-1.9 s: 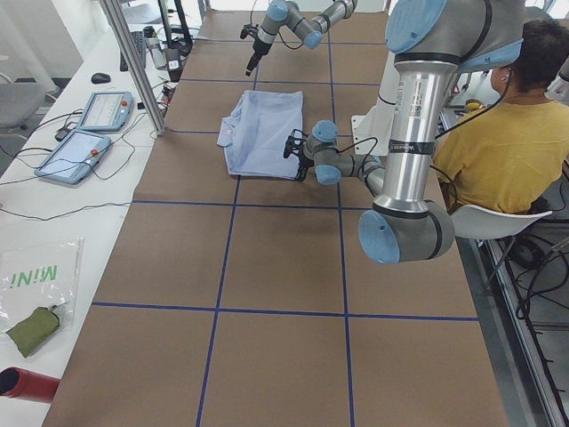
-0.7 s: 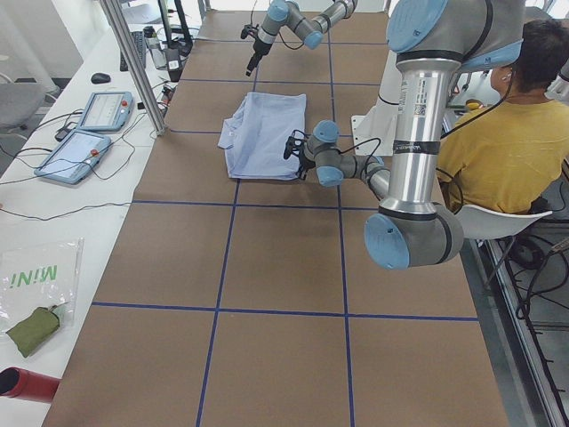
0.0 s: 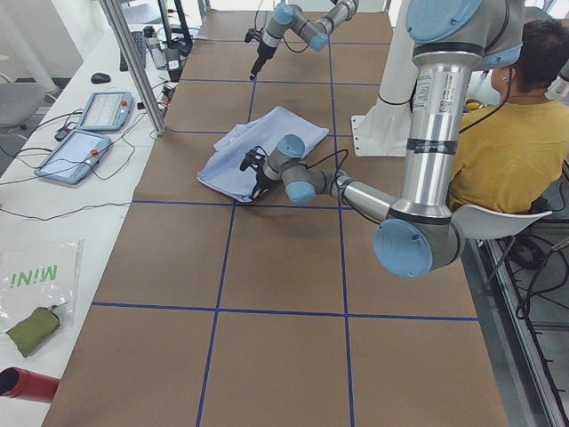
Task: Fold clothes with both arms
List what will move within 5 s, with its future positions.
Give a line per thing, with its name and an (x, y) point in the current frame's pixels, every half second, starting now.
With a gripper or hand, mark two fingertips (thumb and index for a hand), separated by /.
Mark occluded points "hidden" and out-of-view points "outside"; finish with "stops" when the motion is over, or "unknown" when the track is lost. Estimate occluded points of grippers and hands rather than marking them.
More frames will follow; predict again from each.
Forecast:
light blue shirt: (259, 154) (244, 158) (233, 162) stops
robot's left gripper: (251, 198)/(252, 197) (191, 193)/(191, 192) (176, 182)/(179, 179) (183, 184)/(196, 171) (186, 184)/(199, 171) (187, 184)/(199, 170) (188, 186)/(200, 172) (188, 186)/(201, 173) (188, 186)/(201, 172) (189, 184)/(202, 170) (207, 173)/(217, 156)
robot's right gripper: (252, 80)/(258, 72) (258, 86)/(264, 78) (262, 91)/(268, 83) (274, 104)/(282, 96) (277, 126)/(289, 118) (283, 134)/(292, 127) (284, 136)/(292, 130) (286, 137)/(293, 131) (288, 137)/(291, 134) (290, 135)/(290, 135) (291, 128)/(291, 127)

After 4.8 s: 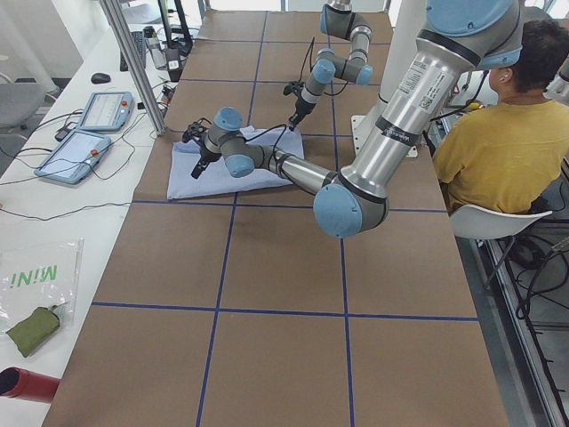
light blue shirt: (232, 164) (233, 163) (235, 162) (235, 161) (236, 161) (238, 159) (244, 151) (256, 143) (268, 140) (280, 137) (286, 135)
robot's left gripper: (196, 177)/(208, 162) (239, 170)/(247, 151) (278, 178)/(283, 158) (295, 182)/(296, 165) (298, 181)/(298, 171) (302, 176)/(302, 172) (306, 153)/(306, 153) (322, 121)/(322, 121) (339, 113)/(339, 113) (332, 113)/(332, 113) (298, 114)/(298, 113)
robot's right gripper: (291, 130)/(291, 130) (291, 126)/(291, 126) (290, 125)/(290, 125) (290, 125)/(290, 125) (290, 124)/(290, 124) (290, 124)/(291, 123) (293, 113)/(294, 112) (312, 93)/(312, 93) (338, 76)/(338, 76) (322, 77)/(322, 77) (292, 82)/(292, 81)

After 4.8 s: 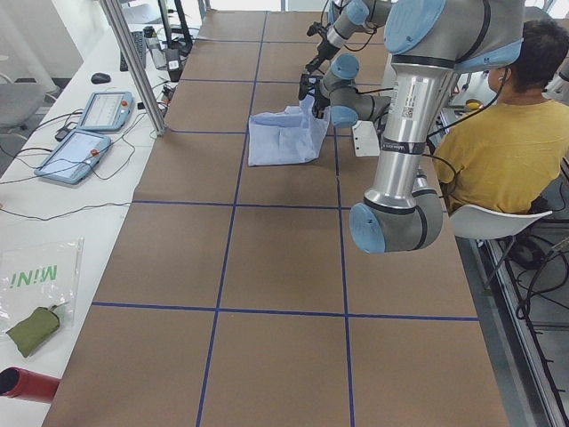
light blue shirt: (288, 135) (282, 135) (277, 135) (268, 139) stops
robot's left gripper: (313, 112)/(313, 112) (277, 124)/(277, 124) (254, 143)/(254, 143) (238, 149)/(239, 148) (230, 151)/(237, 140) stops
robot's right gripper: (304, 78)/(304, 78) (276, 90)/(276, 89) (259, 105)/(260, 105) (250, 104)/(250, 104) (242, 101)/(249, 95) (255, 117)/(263, 107) (262, 116)/(270, 105) (286, 112)/(293, 101) (284, 117)/(290, 107) (281, 120)/(287, 110) (279, 107)/(286, 98)

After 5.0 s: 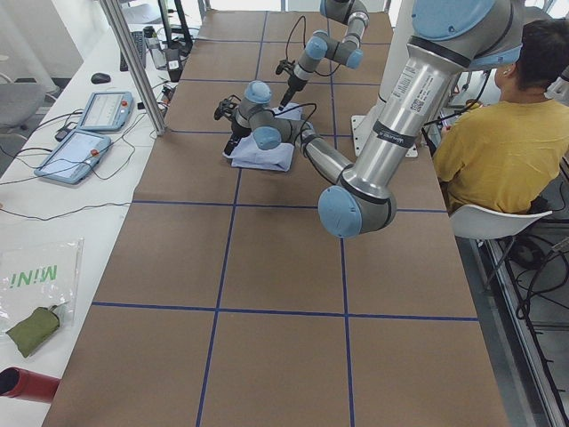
person's hand: outside outside outside outside (450, 131)/(454, 127) (455, 137)/(461, 132) (461, 145)/(469, 138) (460, 145)/(466, 138) (459, 146)/(462, 138) (458, 145)/(459, 137) (458, 143)/(454, 135)
robot's left gripper: (228, 154)/(239, 139) (240, 159)/(251, 143) (252, 178)/(266, 162) (240, 214)/(260, 199) (242, 266)/(262, 245) (256, 296)/(270, 269) (265, 299)/(277, 271) (262, 304)/(271, 273) (261, 309)/(268, 276) stops
robot's right gripper: (280, 110)/(286, 101) (267, 79)/(272, 69) (256, 41)/(257, 31) (272, 8)/(269, 1) (294, 0)/outside (294, 4)/outside (294, 9)/(294, 1) stops

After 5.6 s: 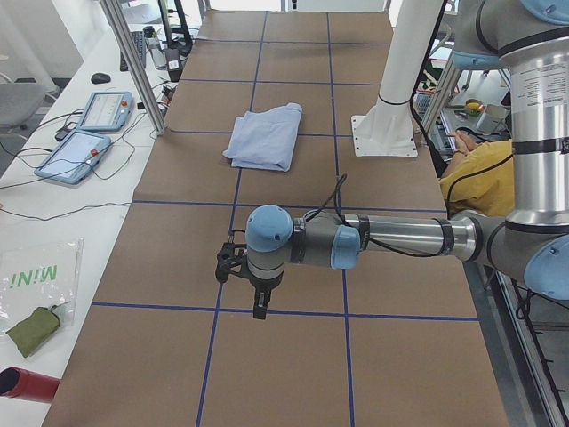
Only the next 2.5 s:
person's hand: (457, 141)/(449, 133) (464, 131)/(460, 122) (471, 121)/(472, 111) (468, 124)/(467, 115) (462, 129)/(458, 122) (459, 133)/(452, 127)

